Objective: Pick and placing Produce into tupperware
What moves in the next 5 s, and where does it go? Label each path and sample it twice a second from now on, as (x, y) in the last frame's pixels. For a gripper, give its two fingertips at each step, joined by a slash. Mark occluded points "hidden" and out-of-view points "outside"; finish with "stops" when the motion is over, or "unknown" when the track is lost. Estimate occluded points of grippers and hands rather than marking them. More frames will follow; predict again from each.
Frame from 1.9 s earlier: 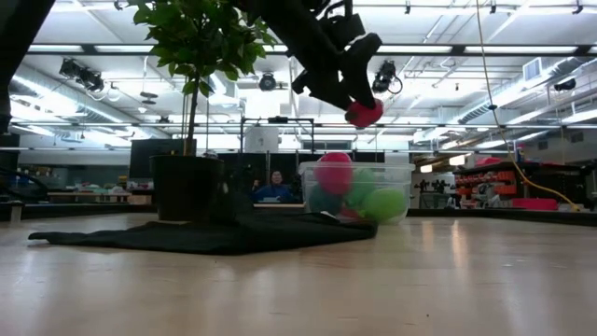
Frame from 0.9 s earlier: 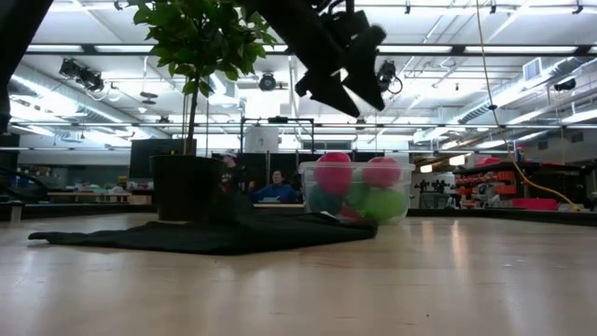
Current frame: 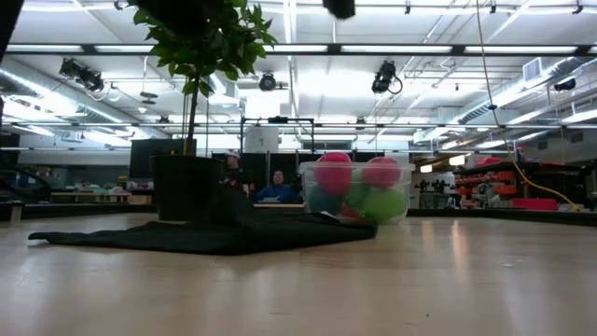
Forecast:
robot's left gripper: outside outside outside outside (195, 39)/(195, 39) (187, 49)/(187, 49) (176, 29)/(176, 29) (155, 8)/(155, 8) (148, 29)/(148, 29) (153, 50)/(153, 50) (152, 75)/(151, 74)
robot's right gripper: outside outside outside outside outside outside outside outside outside (580, 51)/(579, 54) outside

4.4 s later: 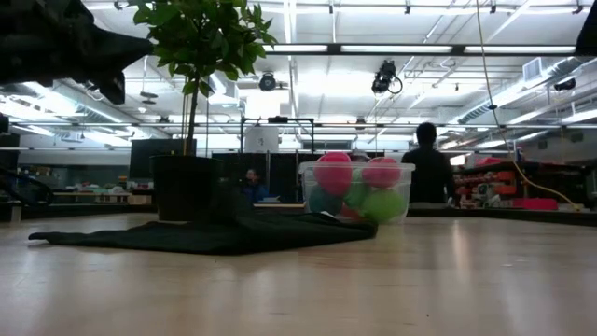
robot's left gripper: (153, 48)/(153, 48) (152, 74)/(151, 73) stops
robot's right gripper: (590, 52)/(589, 55) (484, 4)/(484, 5) outside outside outside (463, 14)/(463, 14) outside outside outside (475, 19)/(475, 19) (470, 35)/(470, 35)

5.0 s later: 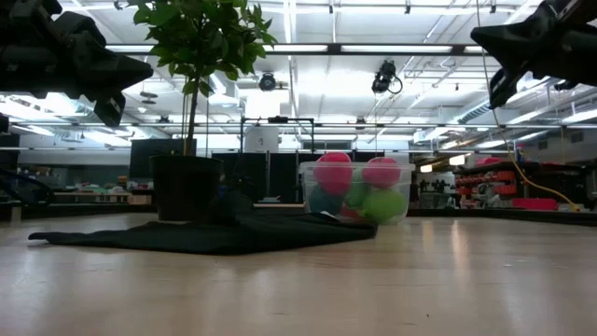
robot's right gripper: (470, 35)/(470, 35) (467, 80)/(467, 80) (465, 86)/(465, 86) stops

